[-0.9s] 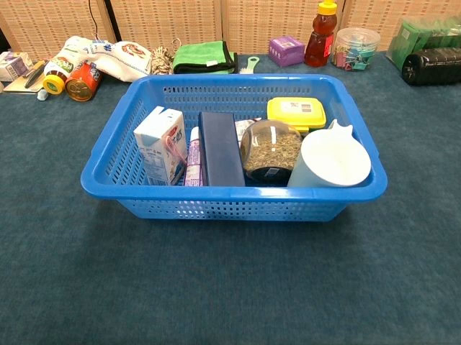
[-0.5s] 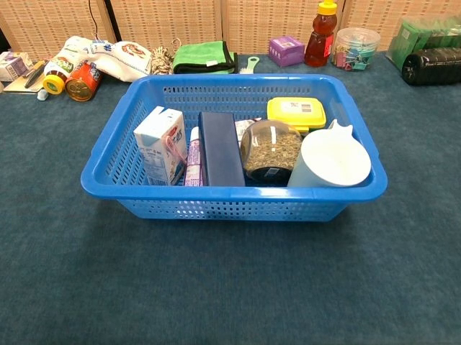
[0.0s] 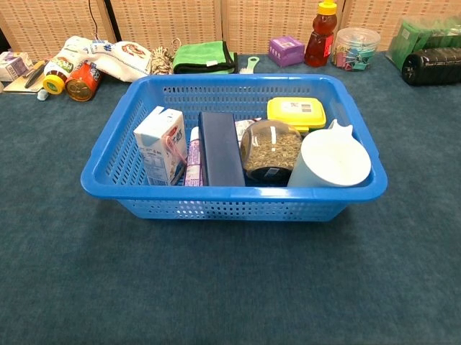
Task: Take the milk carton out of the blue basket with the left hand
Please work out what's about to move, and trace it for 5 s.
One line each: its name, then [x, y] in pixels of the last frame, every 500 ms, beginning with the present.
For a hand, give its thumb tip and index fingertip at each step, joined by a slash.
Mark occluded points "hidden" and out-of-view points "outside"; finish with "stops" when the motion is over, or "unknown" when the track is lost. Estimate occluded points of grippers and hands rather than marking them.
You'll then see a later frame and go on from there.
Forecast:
white milk carton: [162, 147] [162, 147] [162, 147] [162, 147] [160, 148] [157, 139] [145, 79] [93, 47] [76, 87] [88, 108] [95, 119]
left robot hand: outside [79, 122]/[142, 6] [148, 149]/[197, 64] [149, 161]/[193, 85] [148, 162]/[182, 115] [148, 148]/[174, 104] [133, 89]/[149, 31] [82, 53]/[85, 1] [67, 91]/[76, 49] [83, 113]/[95, 73] [86, 128]/[105, 84]

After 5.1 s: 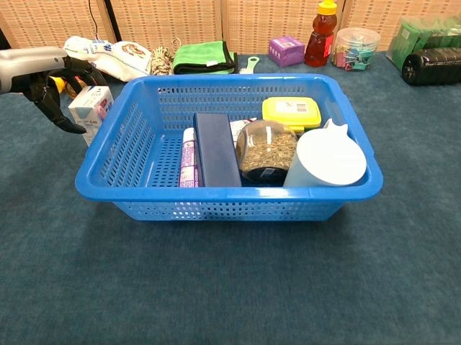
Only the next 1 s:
left robot hand: [86, 131]/[107, 86] [51, 120]/[75, 45] outside

